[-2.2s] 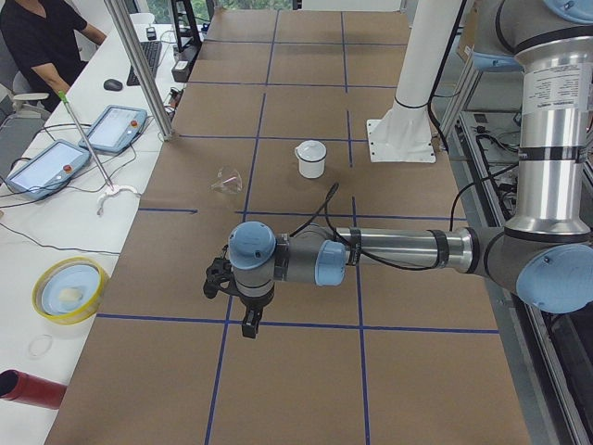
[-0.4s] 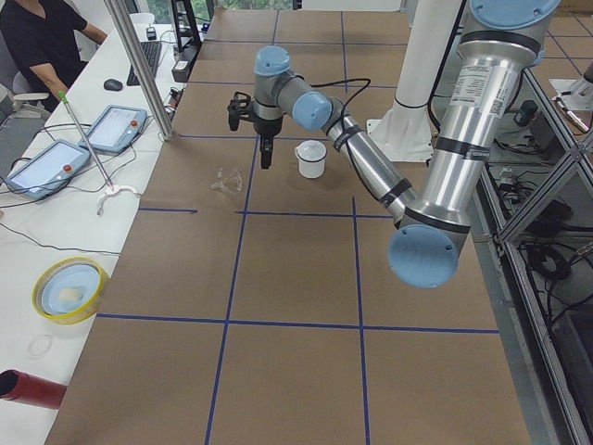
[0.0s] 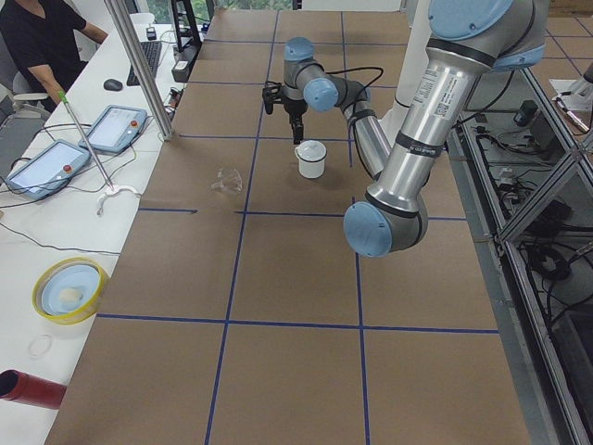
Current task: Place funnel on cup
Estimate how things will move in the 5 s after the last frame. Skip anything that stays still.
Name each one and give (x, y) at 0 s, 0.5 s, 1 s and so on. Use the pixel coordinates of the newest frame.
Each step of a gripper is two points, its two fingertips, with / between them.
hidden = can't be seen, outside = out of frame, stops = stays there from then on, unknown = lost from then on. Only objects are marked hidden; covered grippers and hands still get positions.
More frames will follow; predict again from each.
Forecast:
robot's left gripper: (296, 145)/(292, 125) (302, 142)/(298, 125) (302, 144)/(300, 127) (309, 148)/(307, 132) (310, 150)/(309, 136) (310, 150)/(309, 140) (310, 149)/(309, 139) (310, 149)/(309, 140) (310, 149)/(309, 140) (310, 147)/(310, 142) (308, 139)/(308, 135)

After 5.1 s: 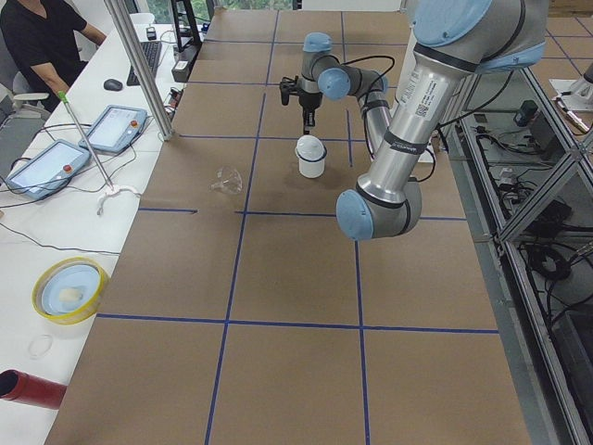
robot's left gripper: (307, 135)/(306, 133) (302, 133)/(302, 133) (301, 134)/(301, 134) (301, 134)/(301, 134) (301, 133)/(301, 133) (301, 138)/(300, 131) (298, 146)/(297, 129) (300, 151)/(299, 134) (301, 151)/(300, 135) (313, 152)/(312, 135) (319, 152)/(318, 134)

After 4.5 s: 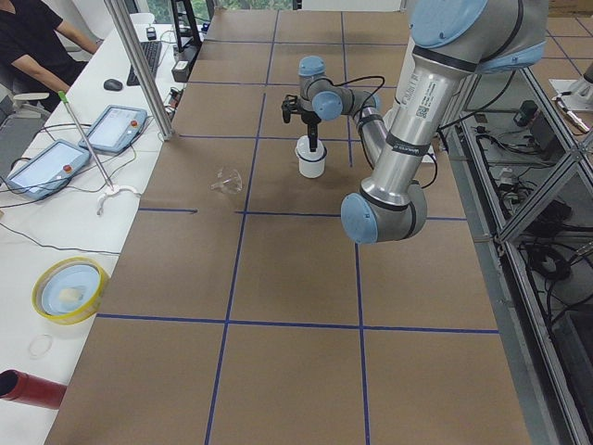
white round lid: (309, 146) (309, 146) (309, 146) (309, 146) (309, 146) (309, 146) (306, 143) (303, 141) (298, 151) (291, 168) (285, 182)
robot's left gripper: (313, 152)/(312, 135) (320, 153)/(318, 134) (324, 154)/(318, 134) (323, 151)/(316, 132) (320, 151)/(315, 136) (319, 150)/(316, 141) (319, 149)/(316, 141) (316, 142)/(313, 135) (305, 144)/(302, 136) (298, 163)/(297, 156) (291, 184)/(291, 178)

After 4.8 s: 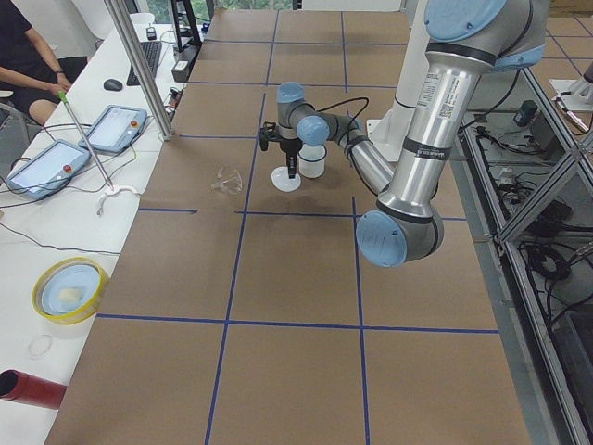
white round lid: (286, 179) (281, 190) (279, 197) stops
clear funnel: (228, 182) (228, 182) (228, 182) (228, 182) (228, 182) (228, 182) (228, 182) (226, 175) (230, 155) (262, 141) (302, 130)
robot's left gripper: (293, 178)/(293, 172) (287, 192)/(287, 185) (285, 195)/(286, 181) (277, 176)/(277, 157) (251, 170)/(240, 152) (231, 179)/(217, 161) (225, 180)/(213, 166) (218, 171)/(217, 169) (220, 145)/(219, 143) (250, 122)/(249, 121) (297, 119)/(296, 117)

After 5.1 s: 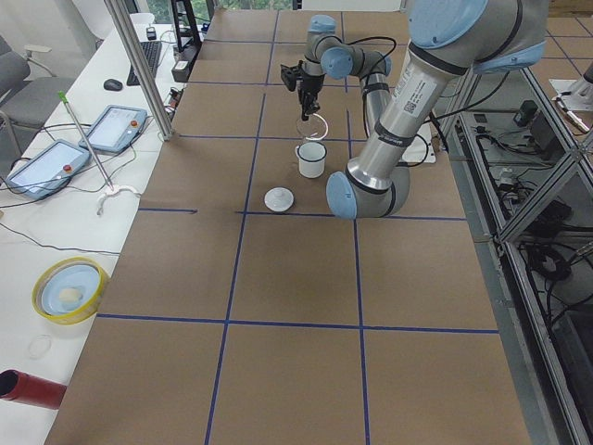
clear funnel: (312, 127) (315, 133) (314, 141) (311, 149) stops
robot's left gripper: (304, 121)/(304, 120) (312, 129)/(311, 129) (311, 132)/(311, 131) (310, 138)/(305, 129) (307, 130)/(301, 116) (278, 126)/(274, 108) (237, 183)/(244, 163) (201, 306)/(216, 275) (234, 370)/(244, 332) (236, 334)/(244, 299) (239, 304)/(245, 271)

